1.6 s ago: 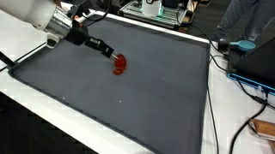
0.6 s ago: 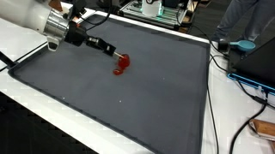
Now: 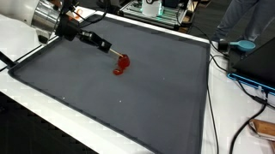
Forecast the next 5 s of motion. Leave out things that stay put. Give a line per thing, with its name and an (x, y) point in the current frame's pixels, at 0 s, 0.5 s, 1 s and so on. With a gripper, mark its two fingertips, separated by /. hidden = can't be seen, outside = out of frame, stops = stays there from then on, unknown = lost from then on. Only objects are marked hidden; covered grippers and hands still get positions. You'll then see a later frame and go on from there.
thin wooden stick: (115, 52) (111, 50) (107, 48) (105, 45) (104, 43) (104, 43) (106, 40) (109, 37) (112, 39) (113, 46) (114, 53)
gripper: (107, 48)/(109, 48) (102, 46)/(103, 46) (98, 42)/(100, 42) (96, 39)/(98, 39) (95, 36)/(97, 36) (95, 35)/(97, 35) (94, 35)/(96, 35) (100, 32)/(102, 31) (103, 35)/(104, 34) (104, 42)/(106, 40) (106, 49)/(107, 48)

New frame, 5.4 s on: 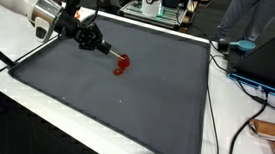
thin wooden stick: (115, 54) (117, 53) (118, 53) (116, 48) (115, 44) (114, 43) (114, 42) (112, 43) (110, 45) (108, 46) (104, 48)
gripper: (108, 51)/(109, 49) (109, 50)/(111, 49) (110, 49)/(111, 48) (108, 44)/(109, 43) (106, 39)/(107, 38) (105, 36)/(107, 36) (105, 35)/(108, 35) (105, 33)/(107, 34) (105, 33)/(107, 34) (103, 40)/(105, 41) (102, 43)/(104, 45)

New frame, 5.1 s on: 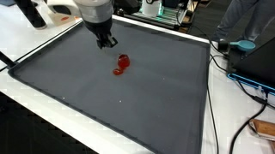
thin wooden stick: (104, 49) (112, 46) (115, 47) (117, 49) (117, 52) (117, 55) (116, 56) (114, 54) (112, 52) (109, 50) (108, 48)
gripper: (102, 43)/(104, 45) (105, 37)/(107, 40) (108, 35)/(110, 38) (109, 37)/(110, 40) (108, 39)/(110, 42) (107, 42)/(108, 44) (106, 42)/(107, 45) (103, 43)/(105, 46) (104, 45)/(106, 47) (103, 45)/(106, 47) (106, 44)/(108, 45)

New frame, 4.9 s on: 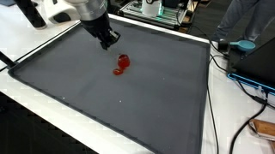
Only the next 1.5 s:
thin wooden stick: (107, 48) (111, 47) (115, 45) (118, 44)
gripper: (105, 44)/(108, 45) (108, 41)/(111, 41) (111, 38)/(114, 38) (112, 36)/(115, 37)

